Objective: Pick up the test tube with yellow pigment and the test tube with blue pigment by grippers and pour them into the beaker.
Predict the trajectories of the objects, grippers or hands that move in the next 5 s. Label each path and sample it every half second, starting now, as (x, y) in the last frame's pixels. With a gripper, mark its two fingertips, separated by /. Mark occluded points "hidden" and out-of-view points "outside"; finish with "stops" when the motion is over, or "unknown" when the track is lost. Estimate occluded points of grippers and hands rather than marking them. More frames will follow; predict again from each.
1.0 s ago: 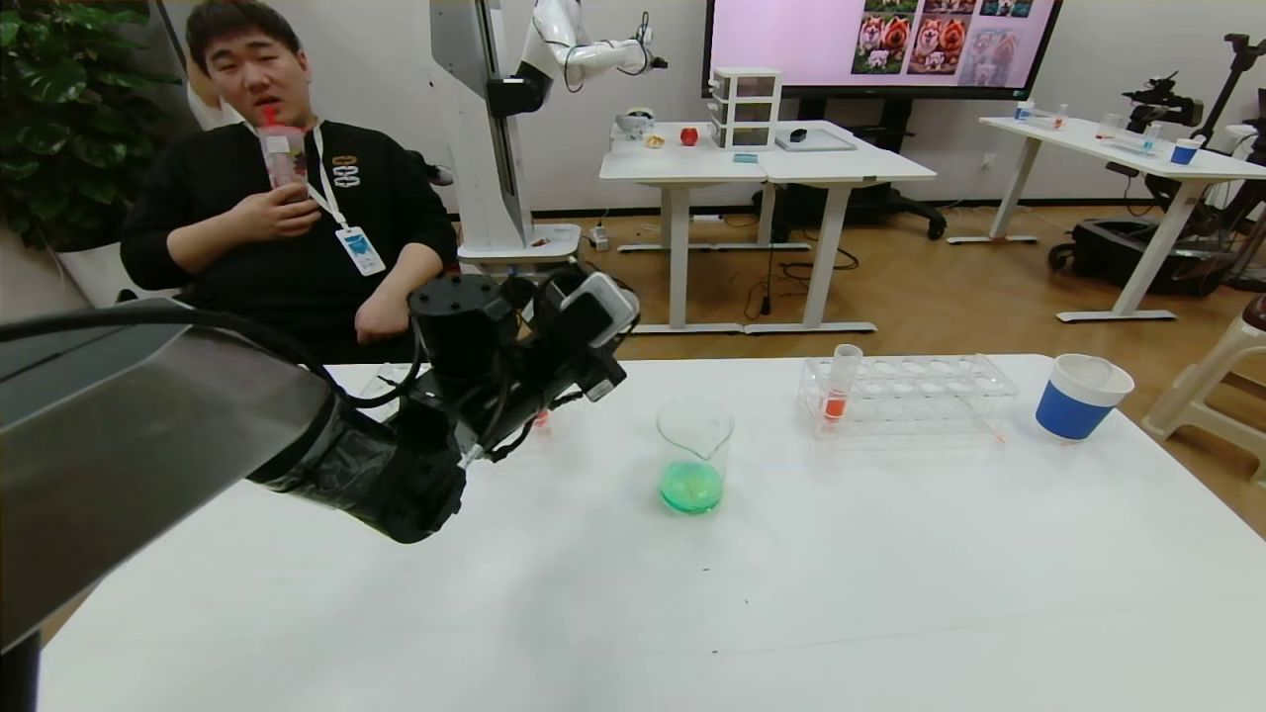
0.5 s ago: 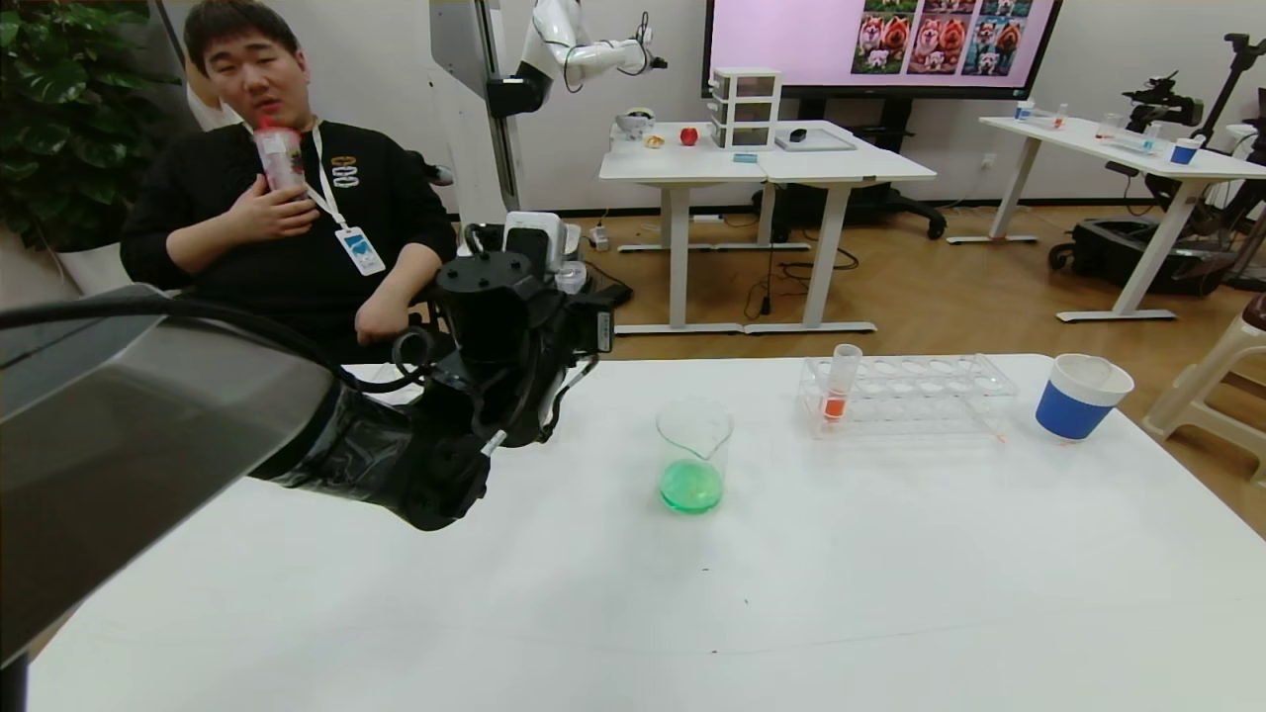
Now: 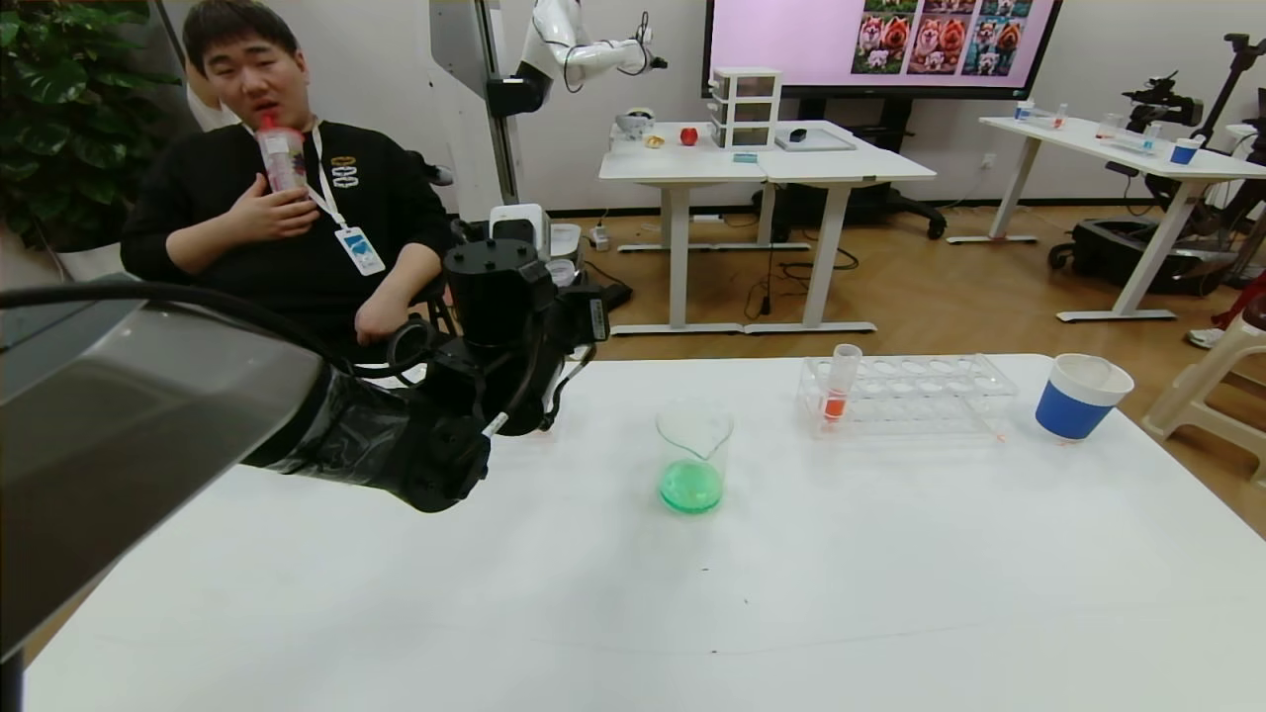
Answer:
clear plastic test tube: (564, 318) (429, 299) (257, 301) (231, 324) (248, 353) (273, 380) (284, 392) (295, 398) hidden (295, 398) (295, 398)
left gripper: (548, 301)/(582, 301) (409, 281)/(445, 279) (233, 289)/(267, 285) (209, 312)/(242, 306) (226, 340)/(259, 334) (248, 365)/(282, 359) (238, 369)/(292, 360) (224, 359)/(317, 344) (314, 289)/(414, 278) (311, 193)/(428, 184) outside

